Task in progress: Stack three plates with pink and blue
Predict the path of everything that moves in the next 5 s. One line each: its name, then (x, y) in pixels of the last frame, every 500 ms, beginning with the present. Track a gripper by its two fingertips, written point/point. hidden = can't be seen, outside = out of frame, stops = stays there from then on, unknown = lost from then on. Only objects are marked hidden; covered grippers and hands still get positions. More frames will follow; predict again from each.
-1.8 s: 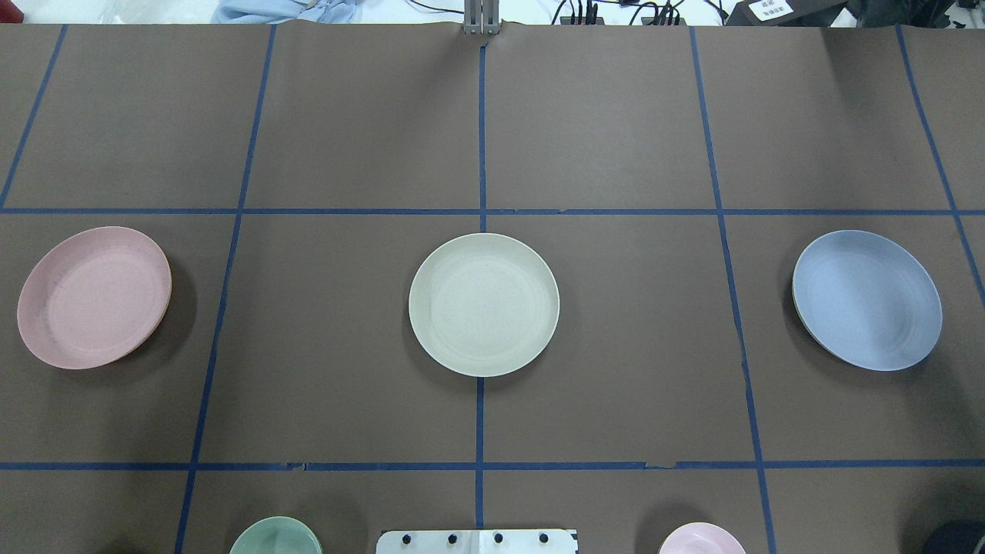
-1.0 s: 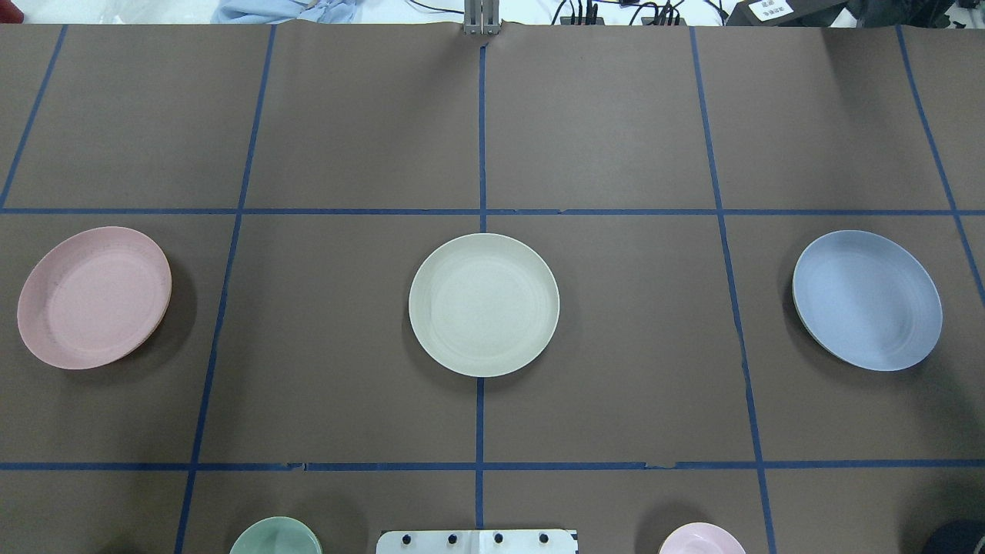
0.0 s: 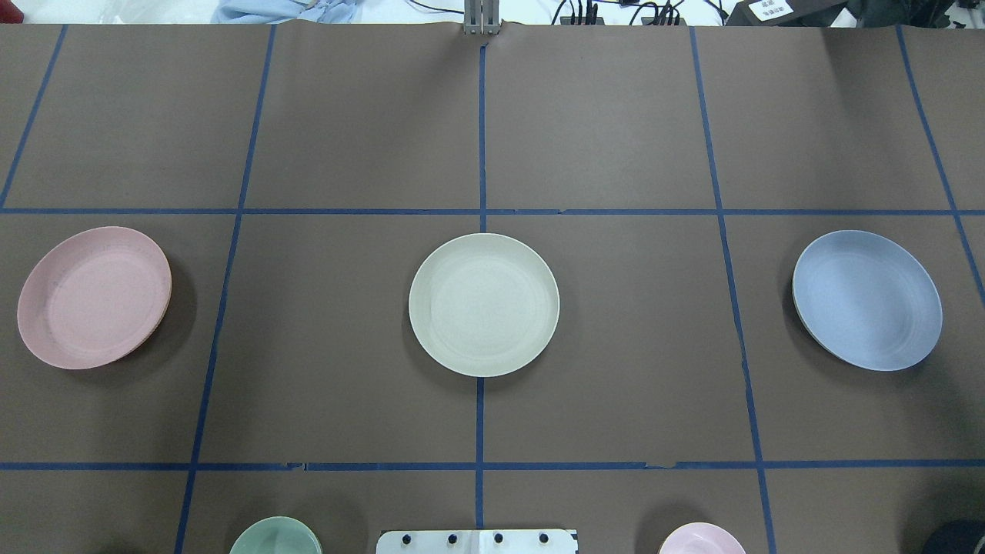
pink plate: (94, 297) (94, 297) (94, 297) (94, 297) (94, 297) (94, 297) (95, 298) (107, 299) (170, 264) (293, 246) (380, 257)
robot's left gripper: outside outside outside outside outside/(22, 274) (21, 271)/(61, 283) (27, 280)/(59, 289) (50, 284)/(52, 284) (106, 253)/(108, 254) (222, 234)/(224, 234) (338, 265)/(340, 264)
robot's right gripper: outside (974, 214)/outside (941, 234)/outside (931, 235)/outside stops

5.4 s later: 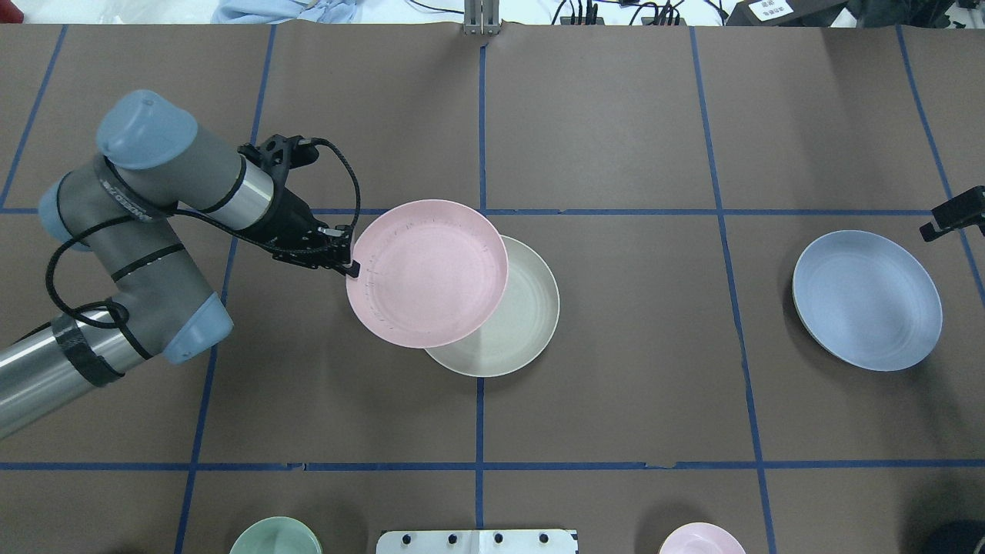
pink plate: (428, 274) (469, 297) (483, 297) stops
blue plate: (867, 300) (867, 300) (867, 300) (867, 300) (867, 300) (867, 300) (867, 300) (867, 300) (851, 299) (794, 278) (726, 252)
robot's left gripper: (376, 283)/(378, 282) (399, 295)/(402, 295) (410, 293)/(412, 293) (408, 290)/(423, 289) (394, 279)/(434, 276) (394, 276)/(434, 273) (393, 276)/(434, 274) (393, 276)/(433, 274) (392, 275)/(432, 272) (386, 274)/(427, 271) (339, 269)/(378, 267)
robot's right gripper: (926, 236)/(980, 231) (924, 237)/(978, 233) (924, 237)/(977, 232) (923, 237)/(976, 233) (910, 250)/(962, 245) (918, 271)/(969, 267) (915, 277)/(963, 274) (902, 289)/(946, 285) (904, 289)/(916, 289) (892, 283)/(894, 283) (827, 248)/(829, 248)

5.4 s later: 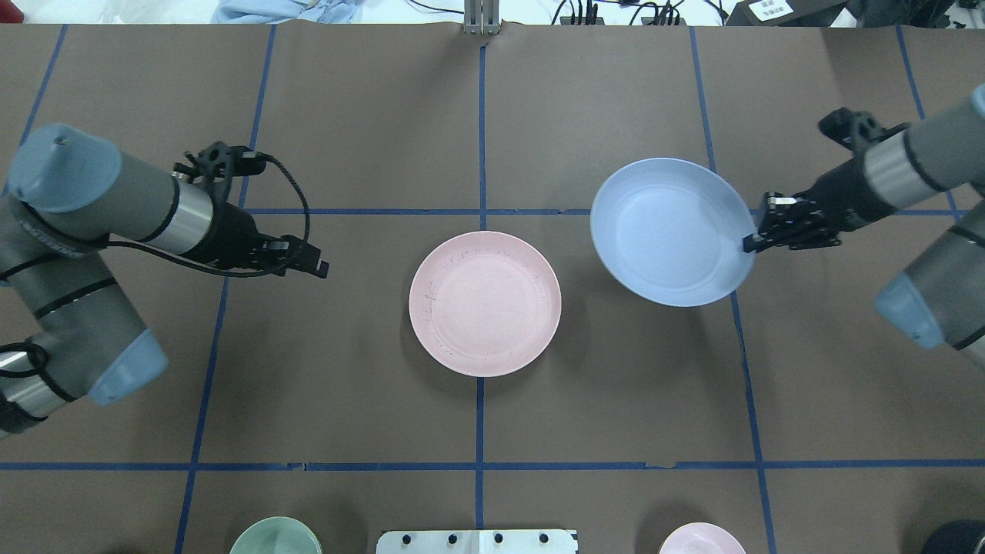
blue plate: (673, 231) (510, 271) (482, 290) (481, 298) stops
robot's left gripper: (260, 269)/(297, 274) (197, 267)/(232, 277) (193, 267)/(228, 277) (192, 267)/(228, 277) (192, 268)/(228, 277) (177, 256)/(212, 268) (70, 220)/(106, 239) outside outside outside outside
robot's right gripper: (694, 255)/(696, 256) (566, 299)/(569, 300) (555, 320)/(557, 322) (553, 320)/(555, 321) (541, 314)/(565, 327) (580, 268)/(629, 298) (728, 248)/(778, 269) (906, 248)/(961, 253) (979, 243)/outside outside outside

